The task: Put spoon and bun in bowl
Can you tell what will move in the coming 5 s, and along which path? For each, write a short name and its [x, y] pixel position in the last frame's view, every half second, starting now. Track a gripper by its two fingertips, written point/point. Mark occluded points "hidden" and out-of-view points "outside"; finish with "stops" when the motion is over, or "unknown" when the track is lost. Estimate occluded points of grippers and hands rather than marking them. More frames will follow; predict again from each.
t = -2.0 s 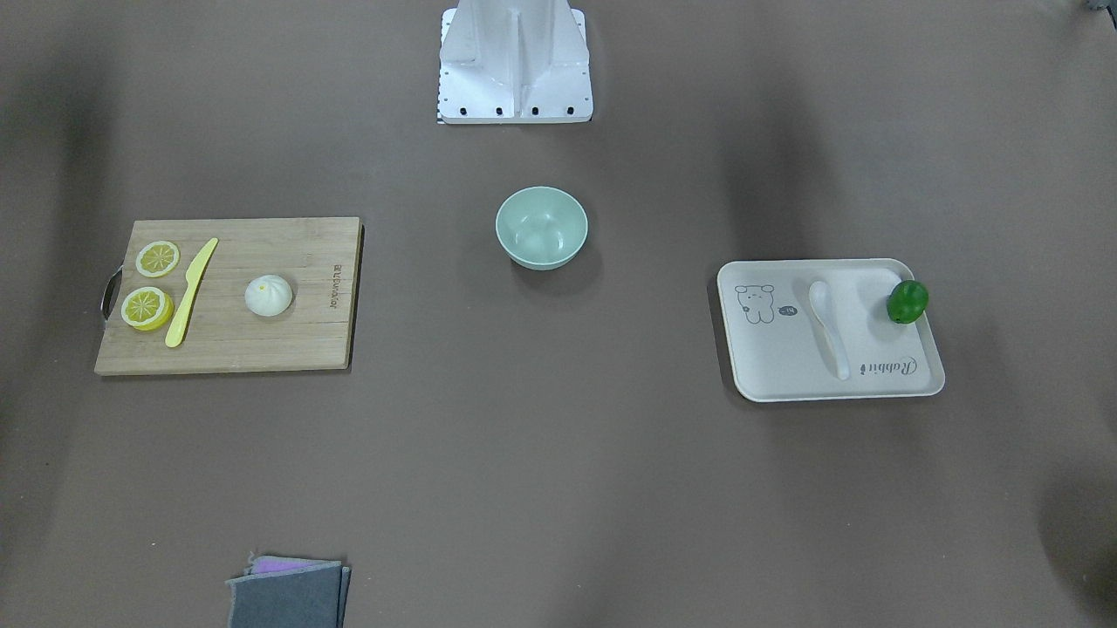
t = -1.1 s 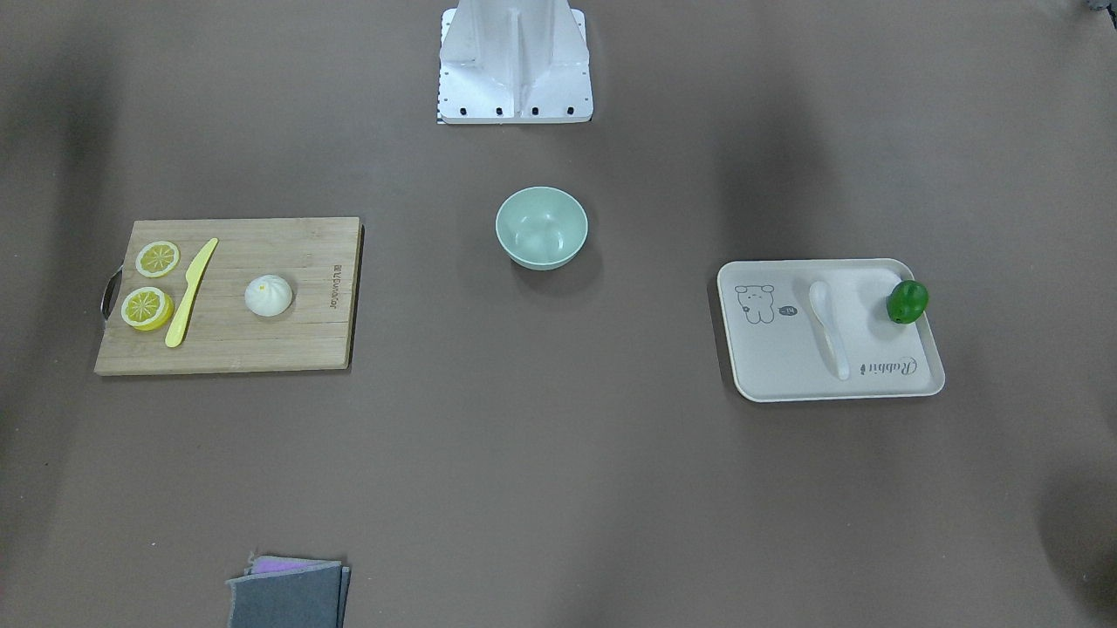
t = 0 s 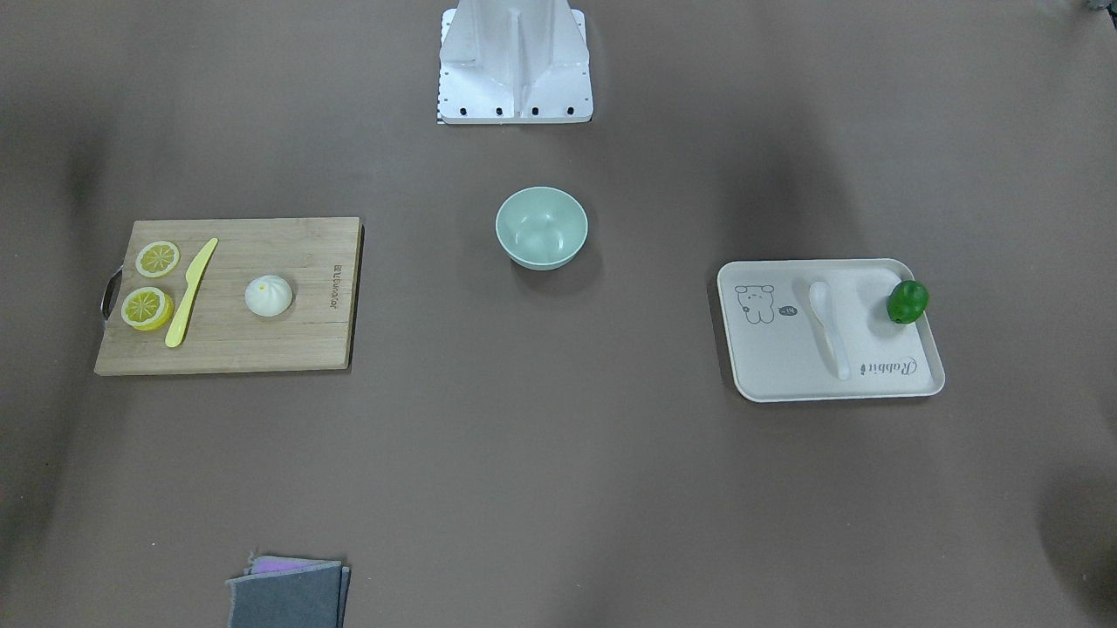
white ceramic spoon: [827, 324] [827, 324] [827, 324] [827, 324] [827, 324] [827, 324] [827, 324] [827, 324] [824, 323] [819, 321] [740, 289]
robot's left gripper: outside [1110, 248]/[1045, 234] [995, 290]/[935, 286] [910, 326]/[856, 327] [870, 338]/[829, 340] [843, 341]/[815, 342] [838, 341]/[814, 341] [841, 341]/[818, 341] [840, 345]/[825, 345] [825, 340]/[815, 340] [758, 313]/[748, 313]
robot's right gripper: outside [81, 224]/[1, 238] [203, 246]/[130, 248] [243, 247]/[172, 248] stops

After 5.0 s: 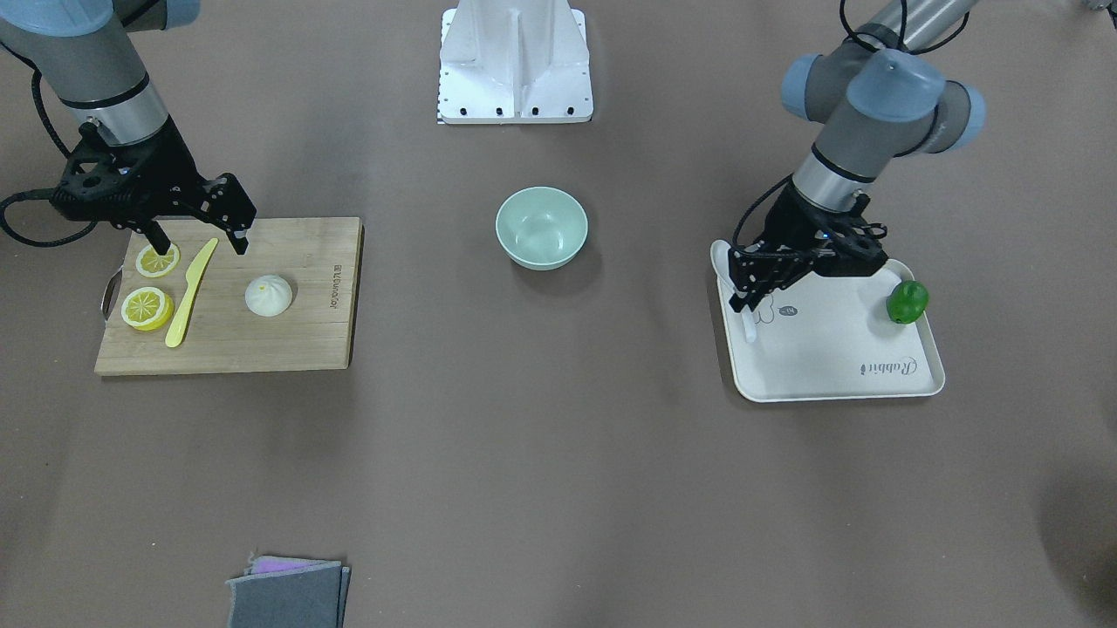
white ceramic spoon: [733, 286] [640, 258] [575, 242] [559, 244] [546, 246] stops
white steamed bun: [267, 295] [267, 295] [267, 295] [267, 295] [267, 295] [268, 295] [272, 295] [277, 295] [352, 263] [433, 228] [515, 193]
robot's left gripper: [747, 310]/[738, 310] [630, 279]/[621, 279] [578, 254]/[568, 253] [567, 243]/[553, 242] [648, 241]/[593, 234] [833, 266]/[773, 256] [896, 266]/[835, 253] stops
robot's right gripper: [241, 250]/[169, 250] [245, 249]/[173, 249] [246, 248]/[174, 249] [247, 249]/[176, 250] [255, 251]/[183, 252] [274, 274]/[205, 272] [292, 289]/[232, 286] [287, 291]/[264, 289] [363, 274]/[348, 273] [475, 218]/[467, 218] [527, 185]/[520, 185]

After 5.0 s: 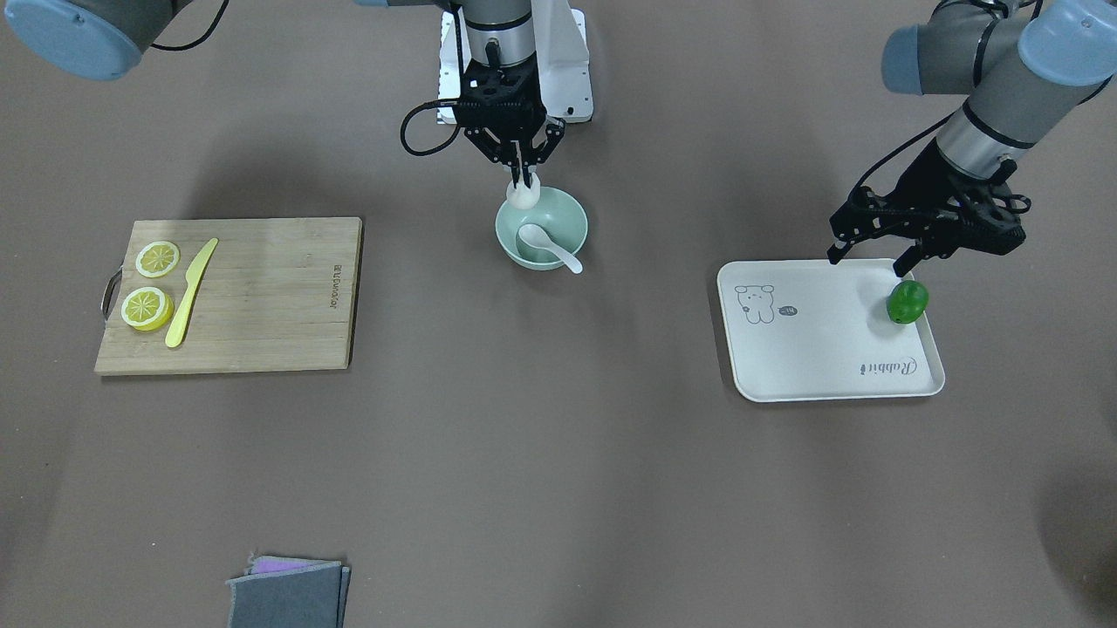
white steamed bun: [522, 190] [531, 203] [540, 216] [546, 225] stops
robot's left gripper: [893, 272]/[833, 261] [894, 273]/[834, 262] [915, 270]/[854, 257] [1109, 256]/[1033, 240] outside outside outside stops
robot's right gripper: [529, 184]/[522, 184] [566, 178]/[523, 179] [540, 209]/[470, 209] [381, 279]/[301, 284] [96, 297]/[4, 312] outside outside outside outside outside outside

